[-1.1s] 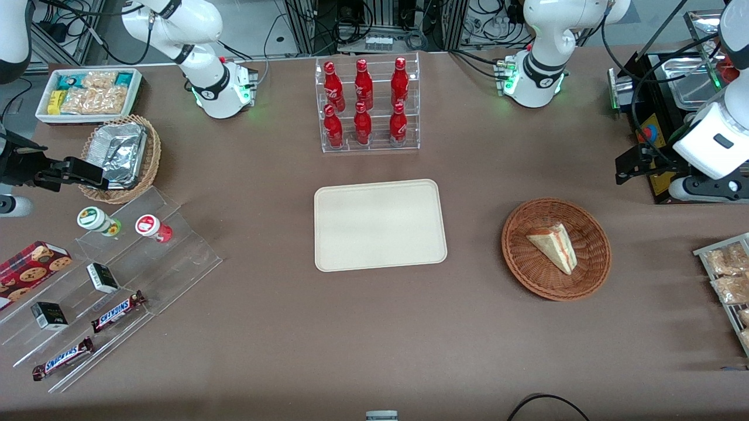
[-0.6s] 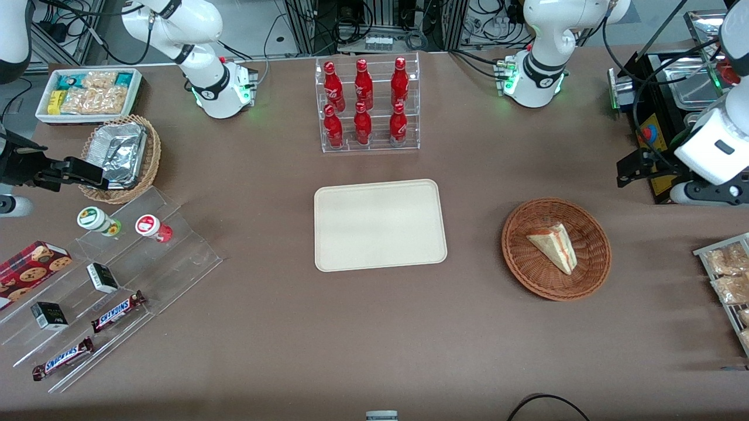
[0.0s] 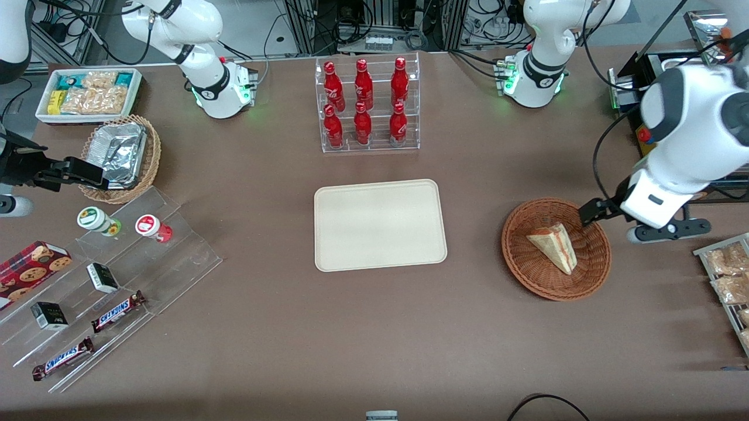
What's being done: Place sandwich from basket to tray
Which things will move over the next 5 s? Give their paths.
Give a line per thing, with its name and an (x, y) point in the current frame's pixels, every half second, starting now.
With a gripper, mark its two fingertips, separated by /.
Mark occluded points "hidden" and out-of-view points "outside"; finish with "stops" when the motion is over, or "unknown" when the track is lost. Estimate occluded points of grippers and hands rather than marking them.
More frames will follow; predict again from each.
wedge sandwich: (555, 247) (555, 247) (555, 247) (555, 247) (557, 248) (561, 249) (553, 246) (477, 244) (416, 238) (385, 230) (380, 226)
gripper: (586, 222)/(626, 217) (557, 229)/(587, 215) (550, 236)/(577, 221) (542, 243)/(567, 228) (543, 245)/(562, 234) (556, 242)/(563, 238) (557, 236)/(566, 232) (468, 225)/(478, 223) (409, 224)/(418, 224) (381, 219)/(389, 219) (377, 214)/(385, 214)

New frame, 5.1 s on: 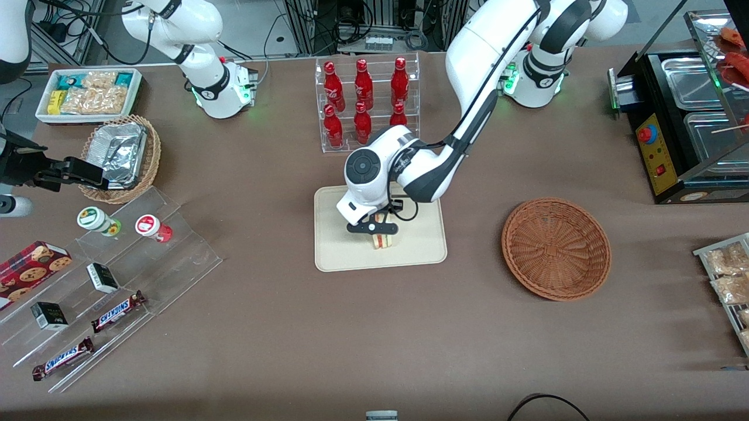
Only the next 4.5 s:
gripper: (377, 213)/(385, 213) (369, 213)/(392, 213) (370, 214)/(403, 211) (418, 211)/(457, 203) (497, 196)/(541, 191) (571, 180)/(619, 180) (589, 169)/(637, 168) (602, 172)/(650, 169) (605, 171)/(653, 170) (623, 168)/(671, 165)

